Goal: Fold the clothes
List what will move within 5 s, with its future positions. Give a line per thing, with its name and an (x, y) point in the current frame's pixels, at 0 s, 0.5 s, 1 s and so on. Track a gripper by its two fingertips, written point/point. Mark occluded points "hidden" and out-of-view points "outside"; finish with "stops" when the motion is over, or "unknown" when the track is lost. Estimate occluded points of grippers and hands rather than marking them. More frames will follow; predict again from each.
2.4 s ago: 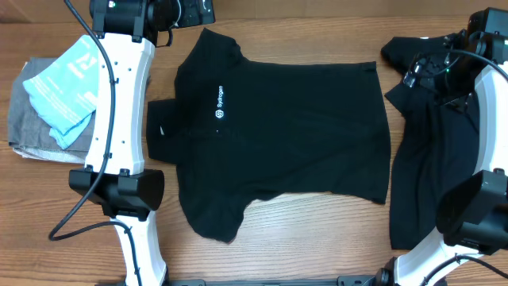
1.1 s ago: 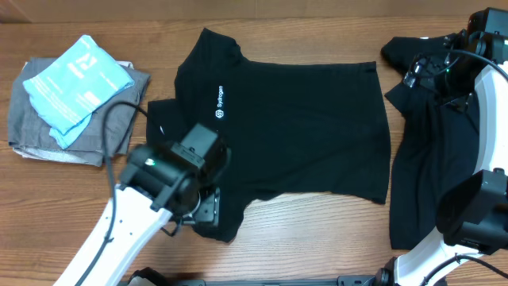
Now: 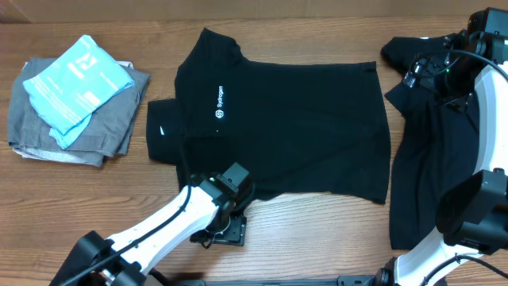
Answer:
robot's left gripper: (207, 238)/(236, 241) (209, 237)/(234, 239) (218, 237)/(224, 237) (208, 222)/(216, 223) (203, 205)/(214, 206) (211, 218)/(233, 224) (208, 234)/(235, 241) (211, 237)/(229, 241) (221, 236)/(221, 236) (205, 229)/(205, 229) (202, 203)/(202, 203)

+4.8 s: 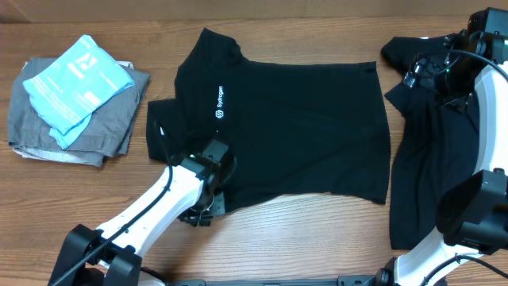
robot's left gripper: (201, 214)/(202, 214) (201, 189)/(202, 189) (194, 173)/(206, 173) (179, 173)/(206, 173) (197, 202)/(214, 201) (199, 198)/(217, 198) (198, 199)/(215, 198) (200, 199)/(209, 198) (196, 211)/(196, 211) (187, 215)/(188, 215) (189, 219)/(197, 219)

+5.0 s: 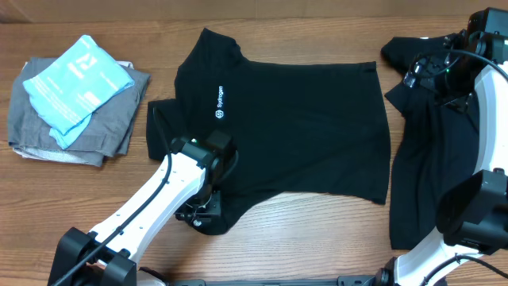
robot's left gripper: (189, 219)/(197, 219) (215, 210)/(218, 210) (218, 219)/(237, 218) (233, 219)/(235, 219) (243, 232)/(245, 232) (243, 232)/(243, 232) (232, 220)/(233, 220) (228, 229)/(228, 229) (239, 211)/(239, 211) (233, 222)/(233, 222) (227, 229)/(227, 229)

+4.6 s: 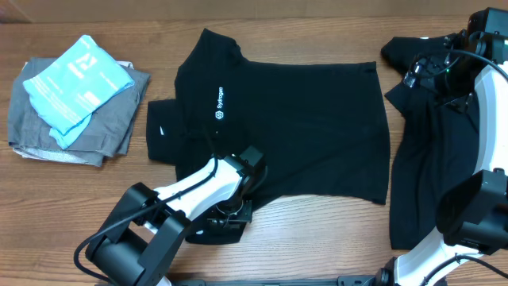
robot's left gripper: (230, 226)/(230, 226) (228, 228)/(228, 228) (230, 164)/(238, 163) (176, 160)/(217, 146) stops
robot's right gripper: (401, 84)/(438, 101) (401, 84)/(438, 101) (399, 84)/(435, 102) (403, 126)/(404, 127) (397, 167)/(397, 167) (395, 179)/(395, 179) (432, 179)/(440, 191) (404, 161)/(417, 176) (372, 177)/(384, 189) (368, 187)/(379, 199) (369, 190)/(381, 202)

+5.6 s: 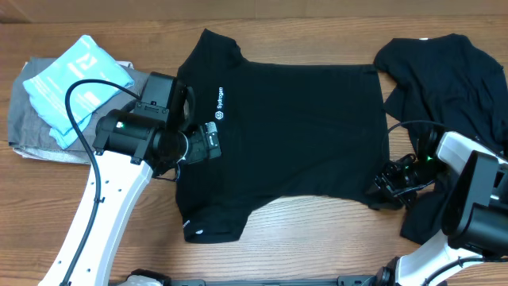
robot's left gripper: (176, 160)/(217, 146) (176, 160)/(217, 146) (176, 160)/(217, 146) (176, 160)/(217, 146) (176, 160)/(217, 146) (176, 160)/(217, 146) (176, 160)/(217, 146) (184, 156)/(208, 150) (184, 210)/(202, 204) (187, 238)/(211, 227) (182, 239)/(204, 225)
robot's right gripper: (362, 196)/(370, 205) (375, 200)/(376, 201) (386, 209)/(386, 209) (385, 208)/(395, 216) (380, 204)/(396, 219) (379, 208)/(383, 212) stops

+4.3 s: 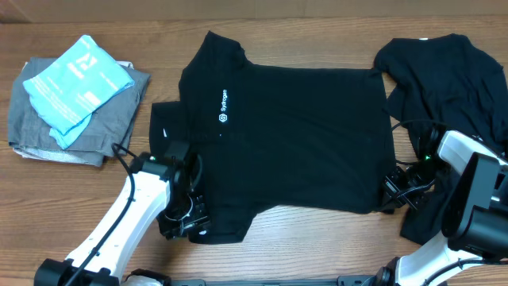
black shirt with white logo: (271, 138) (271, 138) (269, 140) (268, 142) (267, 147) (267, 142) (270, 130) (271, 127) stops
robot's left gripper: (186, 235)/(207, 227) (184, 237)/(207, 223) (191, 240)/(199, 236) (192, 253)/(192, 252) (187, 256)/(187, 255) (184, 233)/(184, 233) (181, 180)/(182, 180) (184, 152)/(185, 152) (184, 139)/(184, 139) (186, 136)/(187, 136) (177, 139)/(199, 131)
robot's right gripper: (380, 209)/(380, 209) (380, 209)/(380, 209) (380, 209)/(380, 209) (382, 211)/(382, 211) (384, 215)/(384, 215) (394, 198)/(394, 198) (381, 162)/(382, 162) (380, 140)/(380, 140) (376, 145)/(376, 145) (375, 140)/(376, 141) (364, 116)/(389, 134)

